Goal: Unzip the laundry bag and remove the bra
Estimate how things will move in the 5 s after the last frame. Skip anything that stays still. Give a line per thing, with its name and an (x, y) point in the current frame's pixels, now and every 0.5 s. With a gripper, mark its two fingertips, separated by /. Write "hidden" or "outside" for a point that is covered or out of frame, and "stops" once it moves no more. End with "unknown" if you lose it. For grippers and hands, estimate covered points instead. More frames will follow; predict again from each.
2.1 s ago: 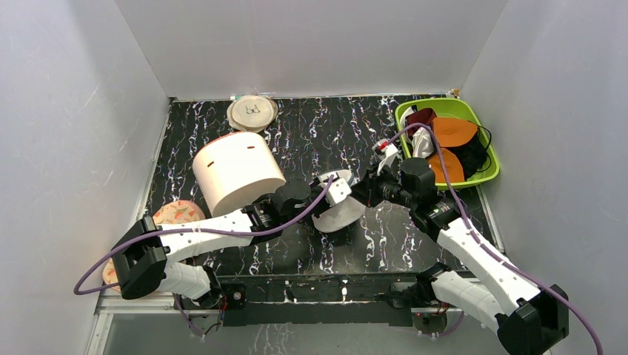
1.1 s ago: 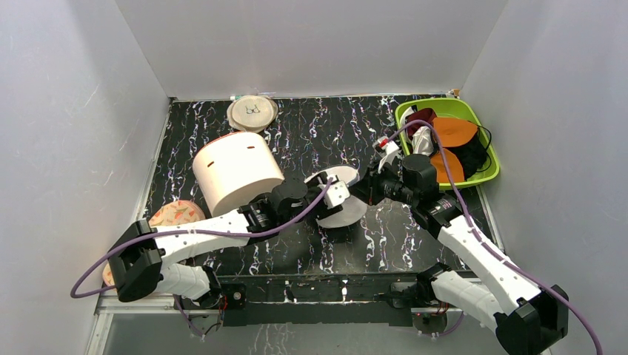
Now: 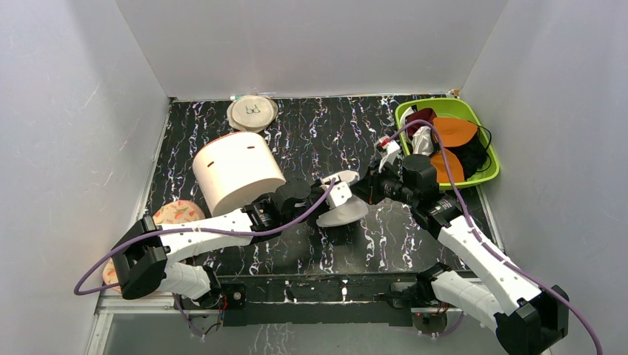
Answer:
robot's left gripper: (337, 192)/(337, 192) (336, 192)/(336, 192) (336, 192)/(336, 192) (332, 180)/(344, 209) (280, 143)/(309, 163) (211, 130)/(247, 130) (208, 131)/(244, 130) (209, 131)/(244, 130) (211, 131)/(246, 131) (219, 131)/(253, 133) (232, 130)/(265, 136)
robot's right gripper: (349, 188)/(349, 188) (357, 182)/(357, 182) (359, 182)/(359, 182) (360, 178)/(369, 176) (328, 186)/(349, 177) (308, 207)/(332, 193) (311, 208)/(323, 200) (314, 208)/(321, 203) (318, 198)/(318, 198) (342, 184)/(343, 184) (381, 184)/(384, 185)

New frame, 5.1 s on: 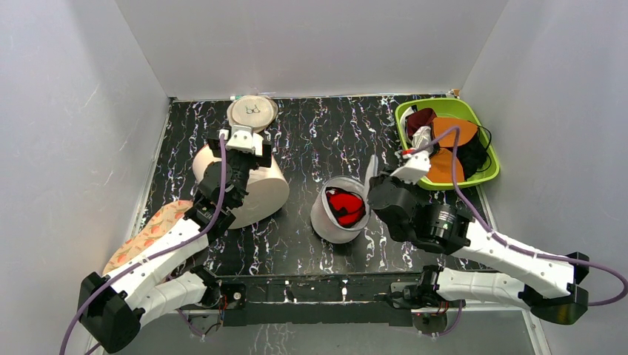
white mesh laundry bag: (342, 207) (350, 210) (354, 213) stops
robot's left gripper: (232, 130)/(265, 135) (234, 131)/(266, 136) (248, 130)/(279, 140) (307, 154)/(323, 176) (319, 173)/(327, 188) (323, 182)/(329, 196) (325, 185)/(330, 198) stops
robot's right gripper: (372, 180)/(374, 180) (404, 188)/(423, 202) (380, 178)/(410, 183) (340, 210)/(355, 205) (326, 230)/(329, 228) (325, 226)/(337, 221) (354, 203)/(365, 202) (355, 205)/(363, 205) (350, 204)/(360, 204) (354, 204)/(364, 205) (354, 205)/(365, 206)

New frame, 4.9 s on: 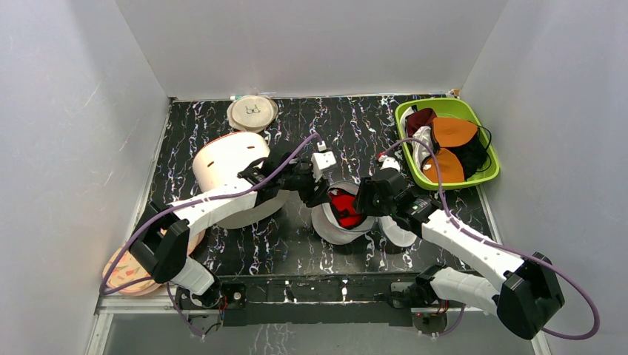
white mesh laundry bag: (353, 216) (354, 217) (346, 213) (344, 212) (341, 211) stops
red and black bra: (344, 211) (346, 211) (338, 209) (336, 208) (333, 207) stops
robot's left gripper: (327, 187)/(331, 199) (328, 187)/(332, 199) (328, 187)/(332, 200) (328, 187)/(332, 200) (328, 188)/(332, 200) (328, 188)/(332, 200) (328, 188)/(332, 200) (328, 189)/(332, 200) (320, 168)/(330, 188) (319, 180)/(325, 191) (323, 191)/(323, 191)
robot's right gripper: (353, 204)/(364, 205) (353, 209)/(365, 210) (346, 203)/(351, 203) (344, 199)/(347, 200) (349, 202)/(356, 203) (343, 208)/(349, 209) (339, 203)/(341, 203) (336, 199)/(342, 200) (338, 202)/(346, 203) (337, 201)/(344, 202) (333, 204)/(340, 205)

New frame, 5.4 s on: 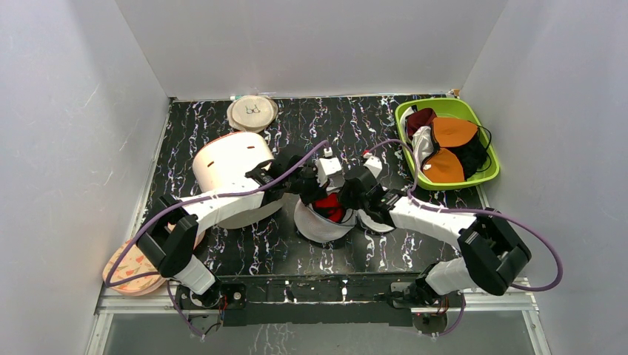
red and black bra: (330, 207) (335, 209) (351, 200) (358, 196) (387, 165) (399, 151) (409, 140) (447, 134) (452, 141) (444, 152) (446, 157)
robot's left gripper: (328, 197)/(328, 197) (331, 195)/(331, 195) (332, 194)/(332, 194) (332, 194)/(332, 194) (332, 191)/(332, 191) (326, 177)/(334, 194) (318, 163)/(333, 189) (309, 155)/(327, 180) stops
robot's right gripper: (338, 196)/(340, 196) (347, 190)/(347, 190) (357, 178)/(357, 178) (362, 175)/(362, 175) (403, 148)/(403, 148) (420, 136)/(420, 136) (427, 126)/(427, 127) (481, 129)/(481, 129) (467, 147)/(467, 147) (454, 148)/(463, 163) (461, 139)/(476, 163)

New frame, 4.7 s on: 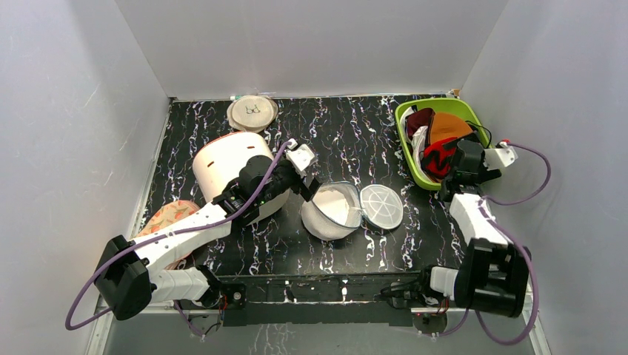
robot's left gripper: (307, 153)/(326, 177) (308, 156)/(326, 181) (312, 165)/(327, 189) (315, 178)/(322, 190) (321, 186)/(321, 186) (325, 187)/(325, 187) (325, 184)/(325, 184) (328, 186)/(328, 186) (330, 189)/(330, 189) stops
robot's right gripper: (458, 142)/(471, 165) (436, 134)/(452, 153) (350, 172)/(367, 173) (353, 193)/(360, 192) (326, 231)/(330, 230) (330, 226)/(335, 225) (336, 209)/(346, 207) (335, 210)/(346, 208) (333, 203)/(347, 201) (332, 205)/(350, 201) (335, 206)/(344, 204)

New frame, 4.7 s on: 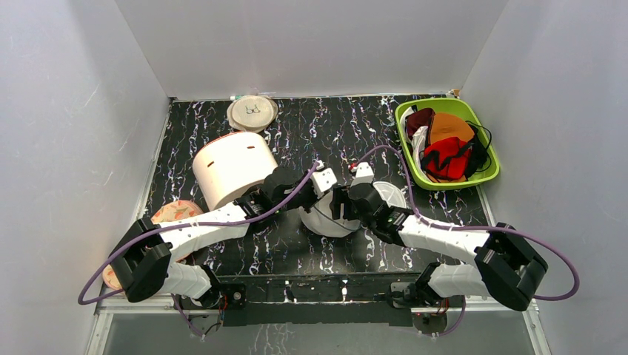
robot's right gripper: (332, 205)/(348, 201) (337, 206)/(342, 205) (336, 203)/(336, 203) (337, 202)/(337, 202) (347, 200)/(347, 200) (357, 198)/(358, 198) (351, 211)/(366, 210) (346, 233)/(361, 234) (340, 230)/(350, 232) (344, 229)/(344, 229) (347, 206)/(347, 206)

